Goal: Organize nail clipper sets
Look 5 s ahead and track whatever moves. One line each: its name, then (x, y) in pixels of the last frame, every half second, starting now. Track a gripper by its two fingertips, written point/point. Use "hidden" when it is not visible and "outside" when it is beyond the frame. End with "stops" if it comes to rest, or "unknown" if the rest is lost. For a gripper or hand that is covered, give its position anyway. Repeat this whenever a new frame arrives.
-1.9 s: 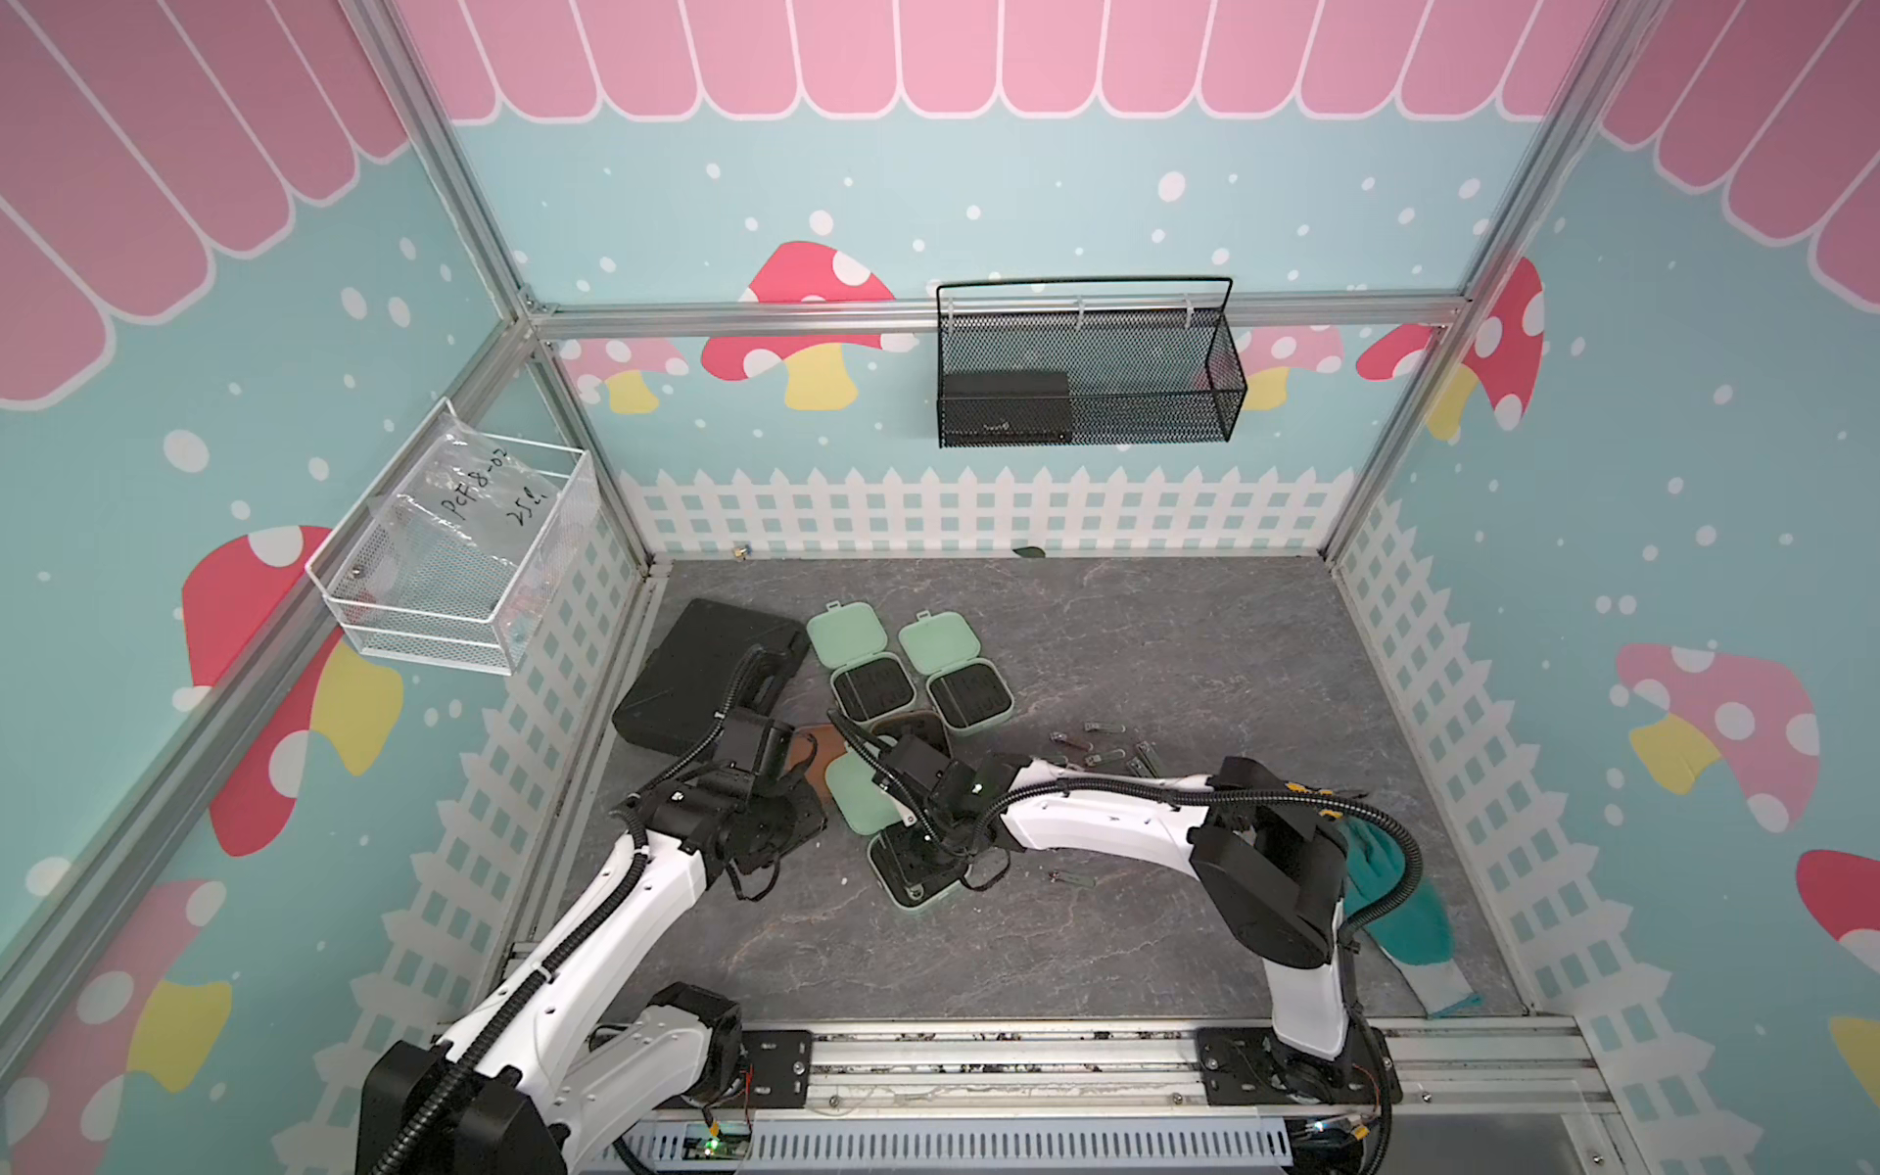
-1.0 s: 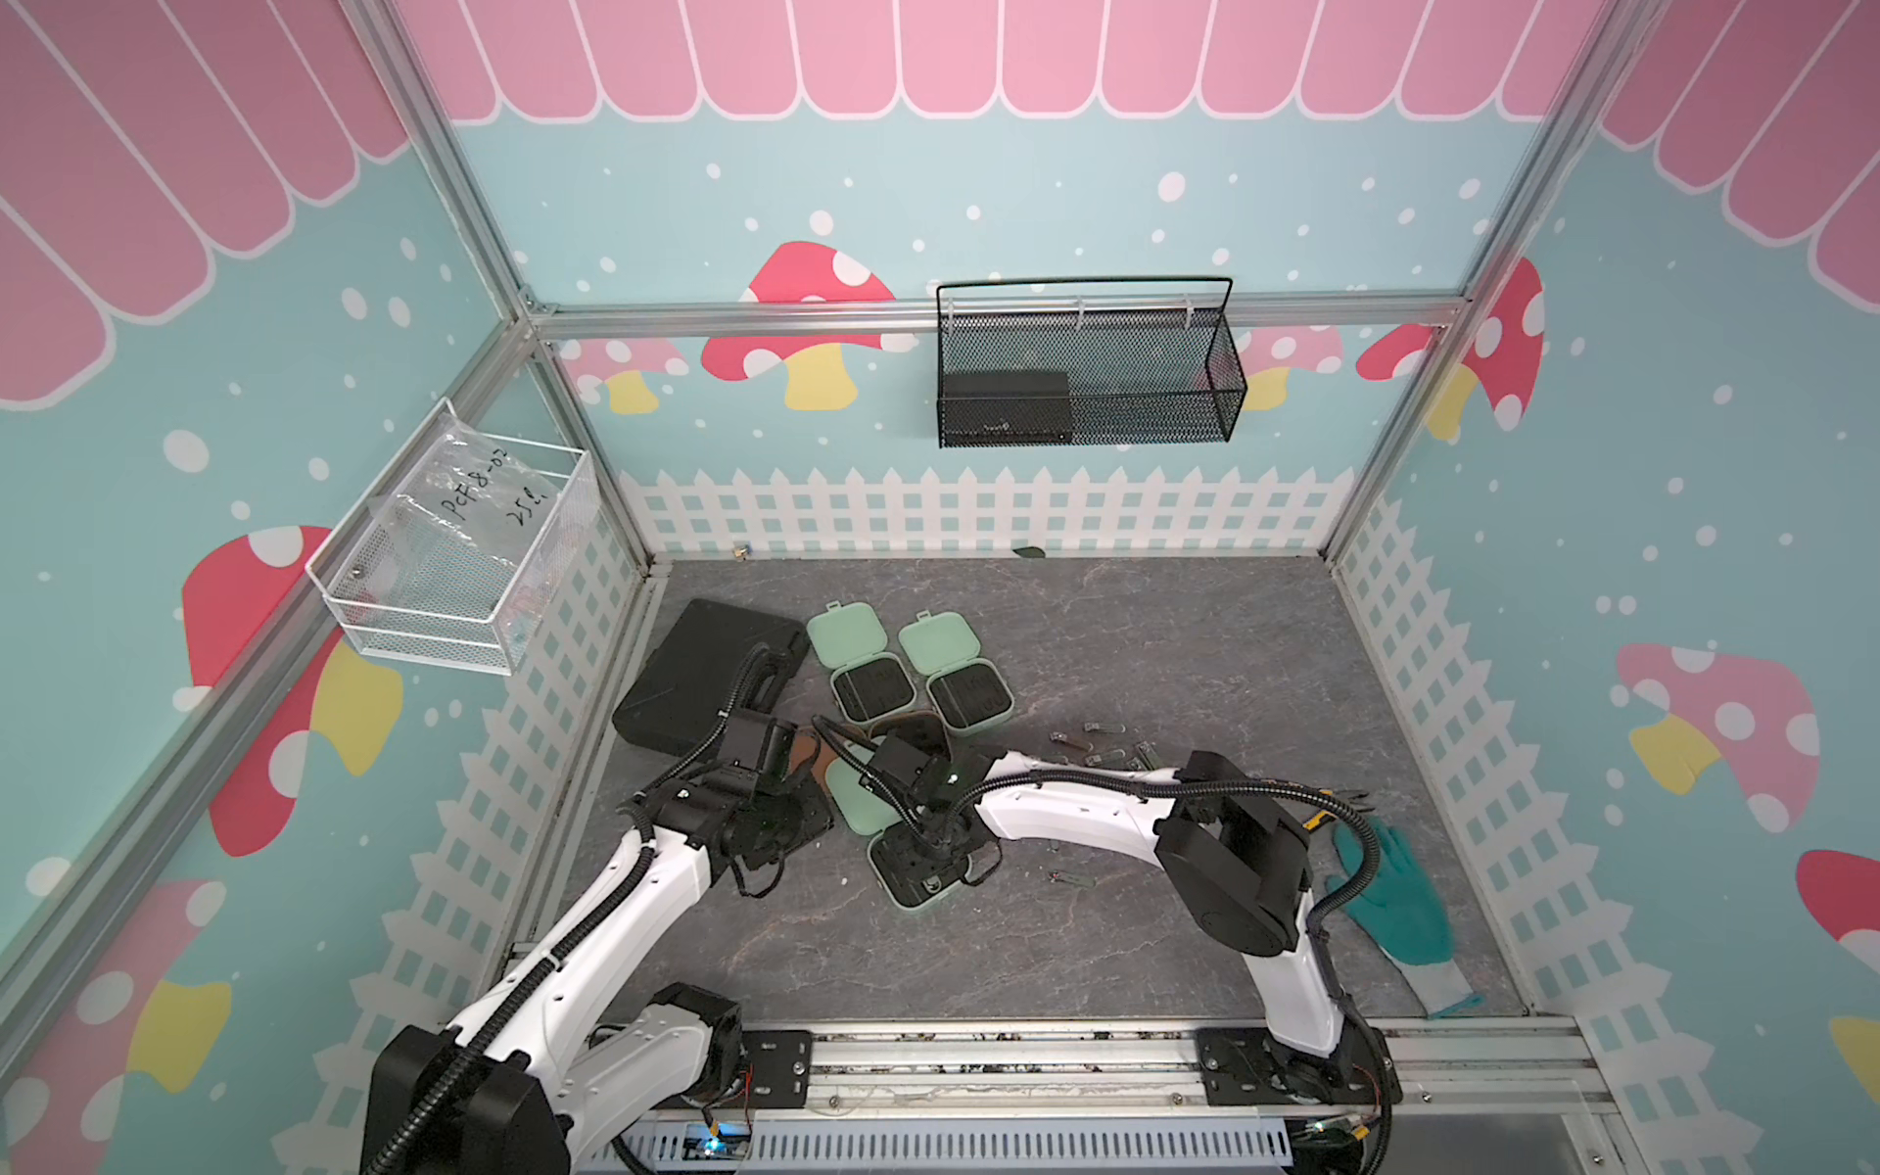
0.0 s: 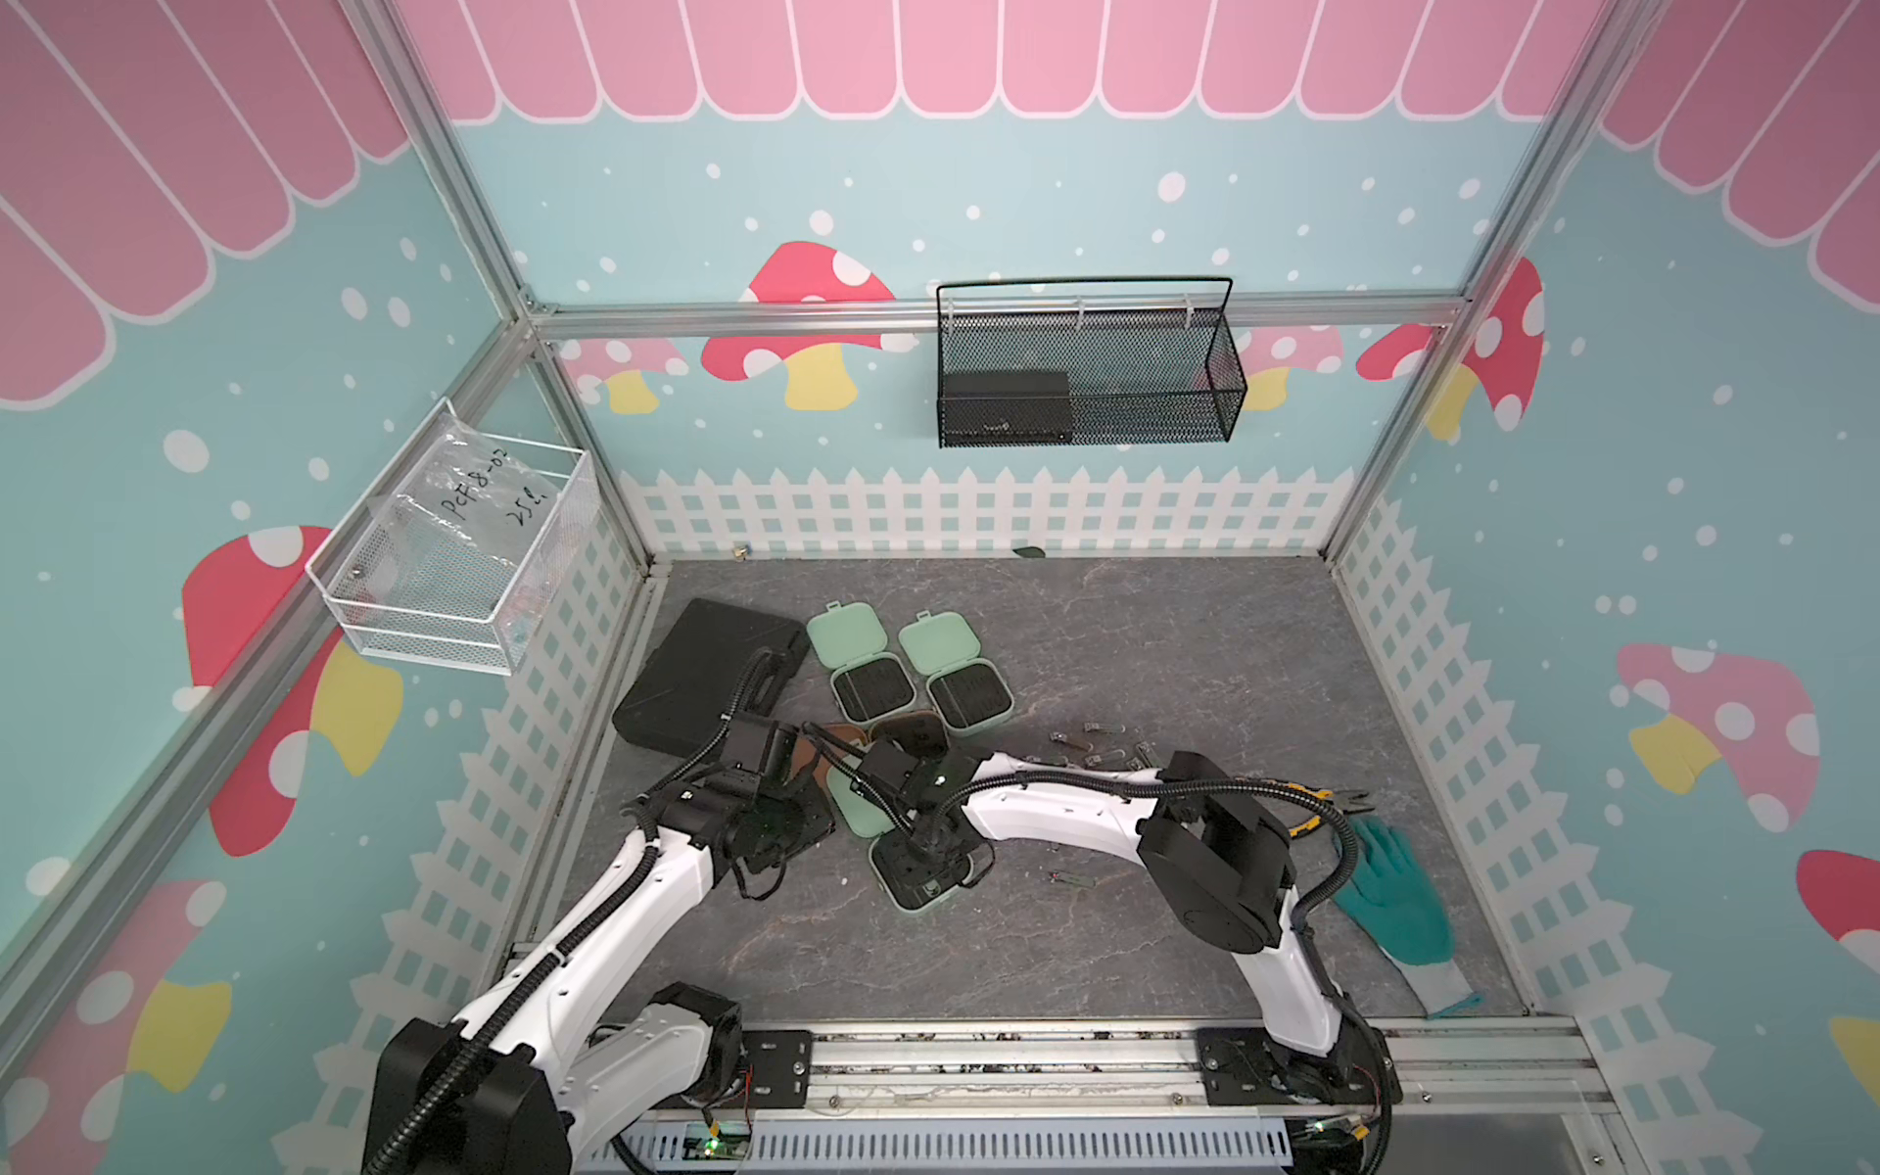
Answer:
robot's left gripper: (808, 830)/(830, 816) (809, 834)/(831, 820) (810, 835)/(831, 820) (817, 833)/(830, 824) (848, 843)/(848, 843) (879, 853)/(879, 853) stops
robot's right gripper: (914, 871)/(926, 863) (909, 870)/(928, 858) (906, 866)/(929, 850) (910, 859)/(916, 855) (912, 859)/(915, 857) (957, 776)/(969, 771) (1029, 813)/(1052, 806) (1098, 826)/(1127, 815) (1045, 883)/(1076, 858) (1062, 892)/(1089, 867) (1065, 880)/(1071, 874)

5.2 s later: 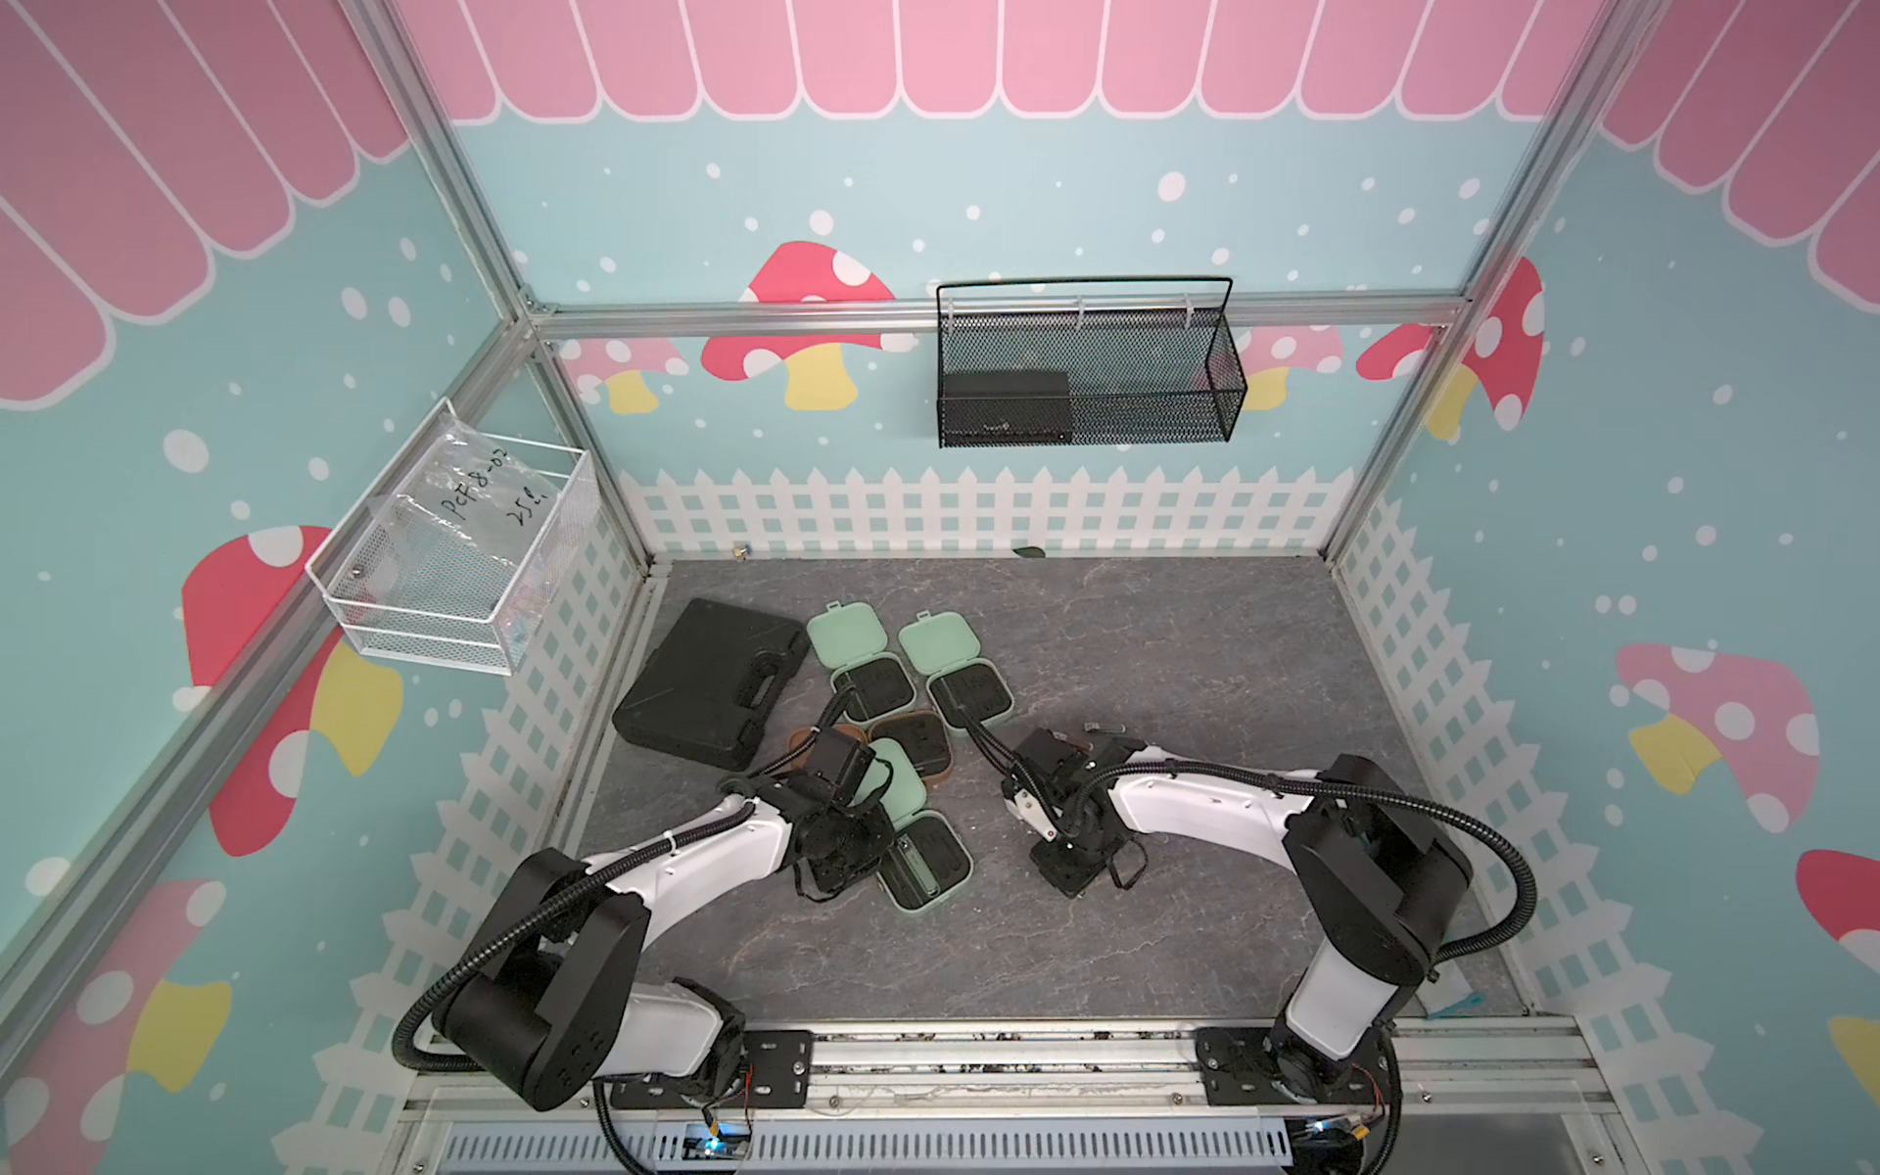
robot's right gripper: (1062, 879)/(1069, 873) (949, 834)/(955, 830) (932, 854)/(939, 850) (930, 852)/(937, 848) (929, 864)/(936, 860) (935, 861)/(942, 856) (940, 847)/(947, 843) (937, 839)/(944, 834) (941, 846)/(949, 841) stops

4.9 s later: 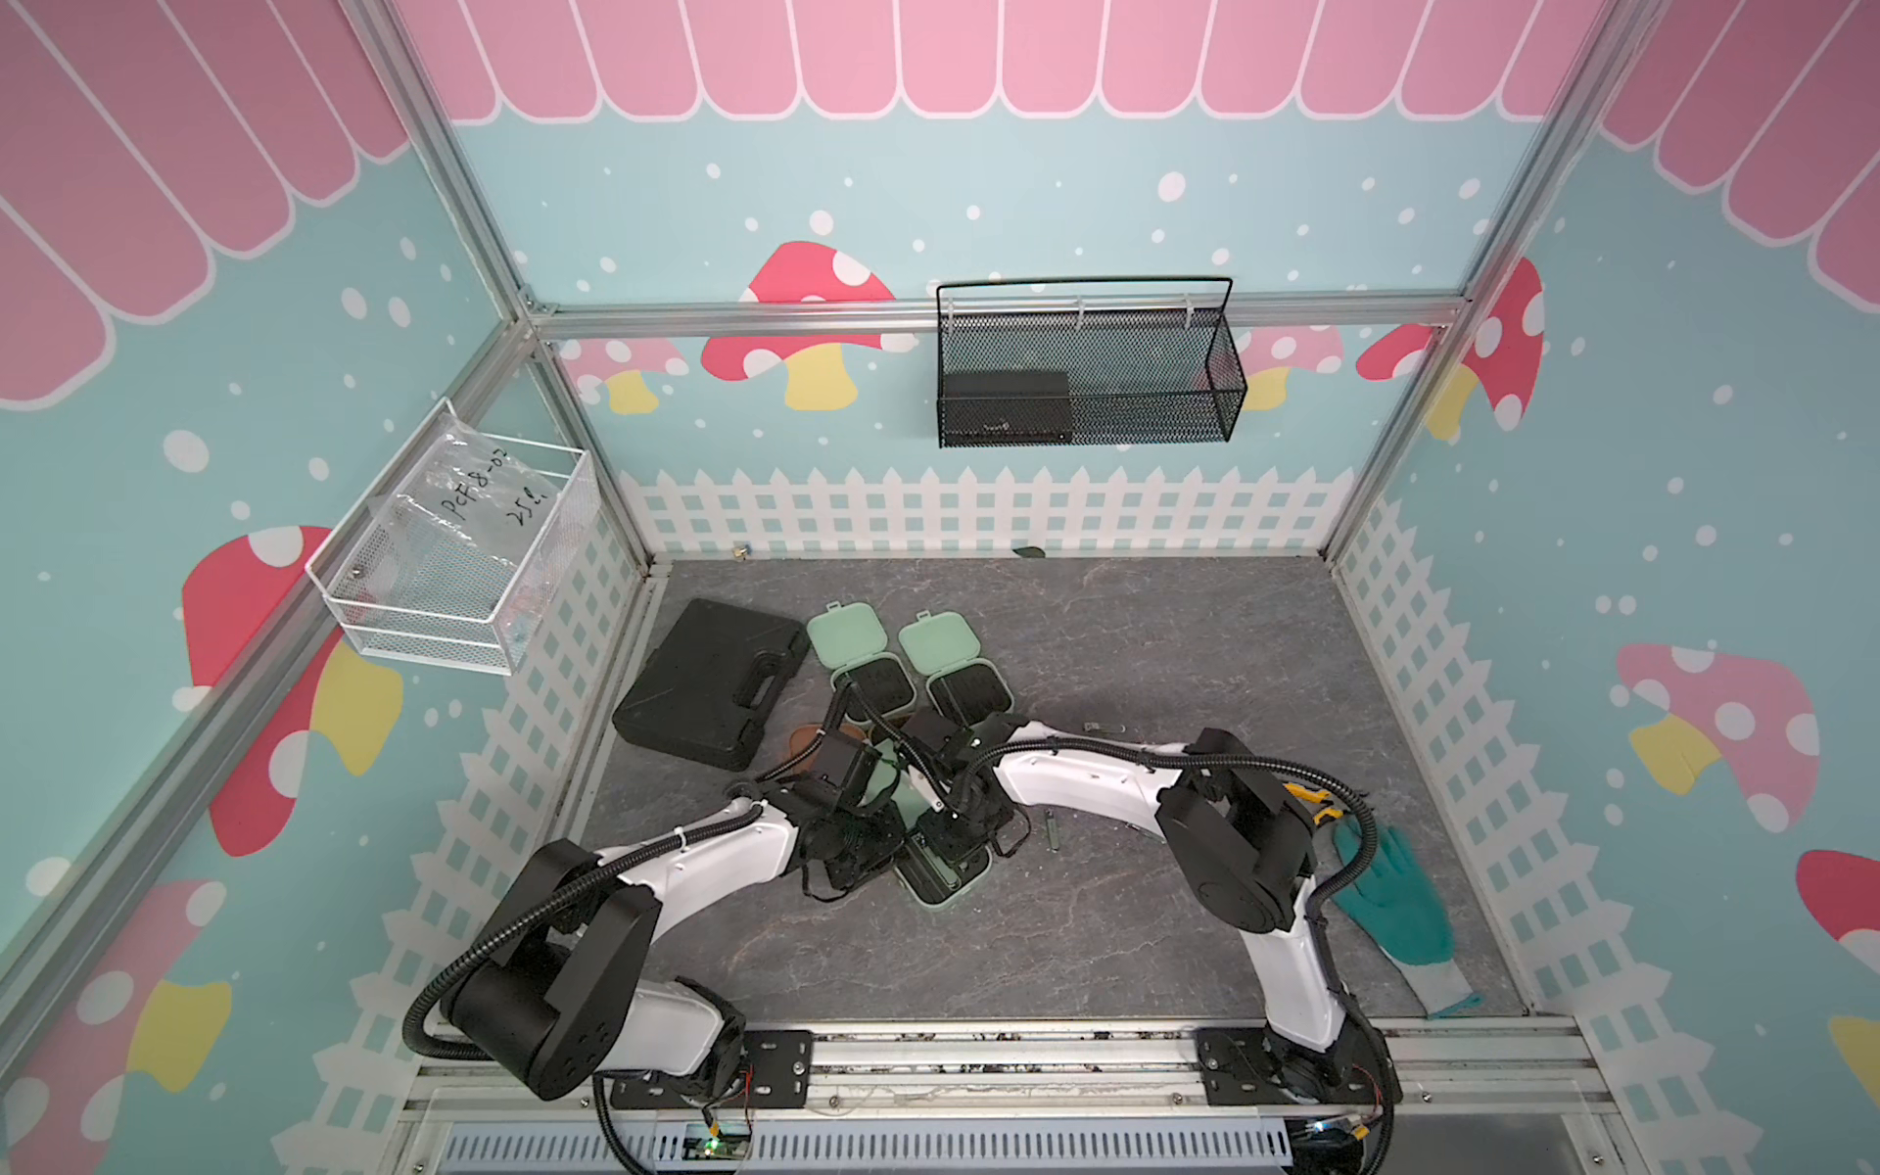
robot's right gripper: (953, 854)/(960, 849) (950, 854)/(962, 846) (951, 853)/(967, 841) (952, 840)/(965, 830) (950, 846)/(953, 844) (962, 829)/(973, 822) (1039, 821)/(1065, 810) (1040, 824)/(1060, 816) (1044, 823)/(1052, 820) (957, 811)/(964, 806) (955, 840)/(961, 834)

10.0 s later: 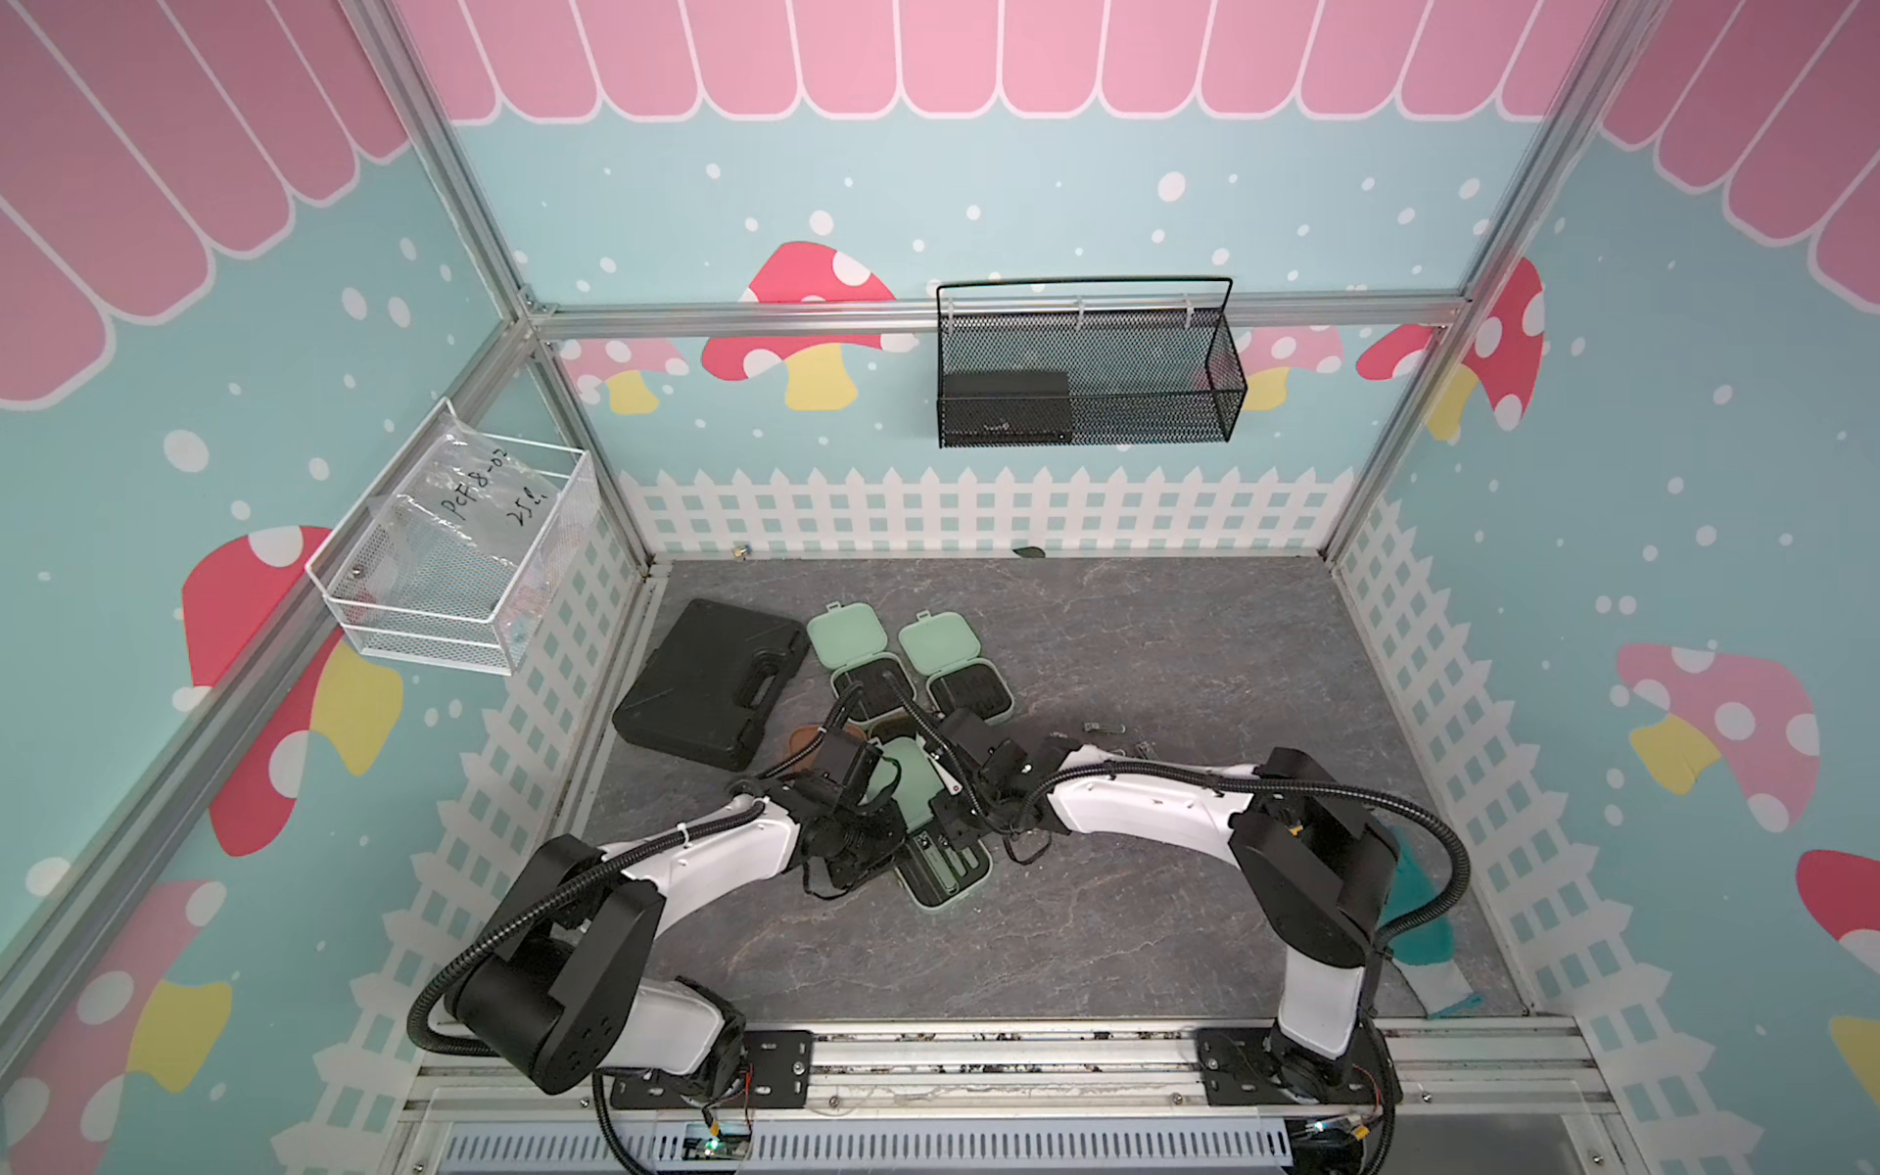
mint green manicure case: (922, 822) (922, 822) (923, 822) (925, 819) (917, 815) (919, 843) (924, 843) (934, 835) (950, 837) (962, 844) (978, 855)
robot's left gripper: (907, 856)/(907, 856) (907, 856)/(907, 856) (907, 856)/(907, 856) (854, 838)/(907, 804) (819, 840)/(871, 801) (846, 812)/(890, 777) (857, 782)/(896, 756) (875, 780)/(911, 756) (906, 790)/(942, 771) (920, 795)/(956, 777) (973, 847)/(1013, 832)
robot's right gripper: (943, 815)/(955, 807) (963, 832)/(985, 818) (977, 846)/(986, 841) (989, 837)/(992, 835) (987, 820)/(989, 817) (982, 839)/(984, 836) (980, 827)/(981, 824) (975, 827)/(986, 813) (974, 816)/(977, 813) (984, 792)/(1016, 772) (1022, 830)/(1067, 822)

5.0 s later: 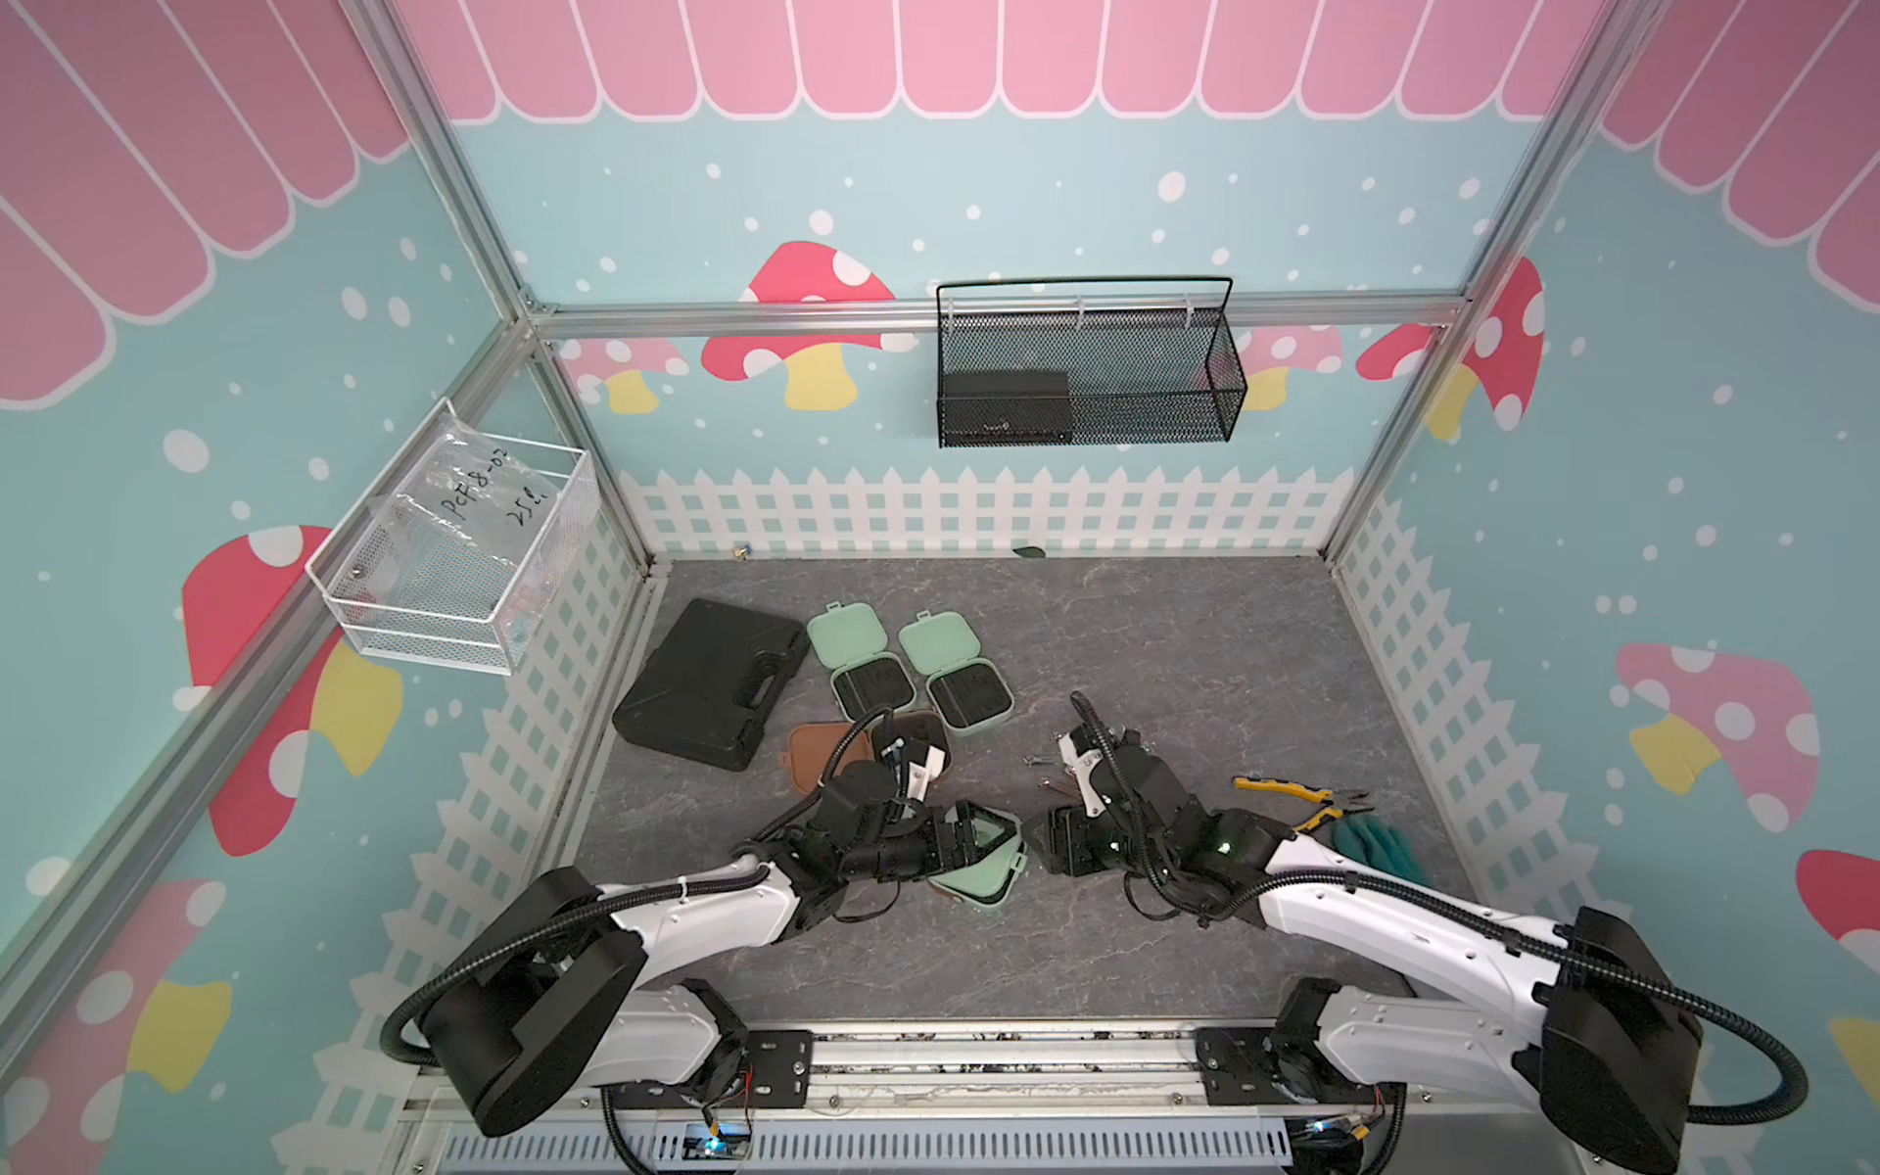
mint green manicure case: (978, 855) (978, 861) (971, 860) (955, 857) (955, 855) (955, 855) (955, 855) (947, 857) (917, 864) (847, 863) (802, 858)
robot's left gripper: (973, 847)/(1013, 831) (971, 843)/(1015, 827) (916, 846)/(974, 833) (913, 846)/(963, 837) (911, 847)/(957, 839) (911, 848)/(957, 840) (912, 848)/(957, 840) (914, 850)/(957, 840) (893, 857)/(936, 844) (799, 865)/(843, 840) (746, 859)/(796, 829)
robot's right gripper: (1022, 830)/(1067, 822) (1012, 849)/(1047, 849) (1000, 842)/(1018, 842) (979, 824)/(1000, 818) (983, 824)/(1006, 818) (986, 854)/(1003, 850) (983, 854)/(999, 852) (984, 855)/(998, 856) (966, 857)/(978, 858) (876, 854)/(889, 851) (831, 856)/(850, 849)

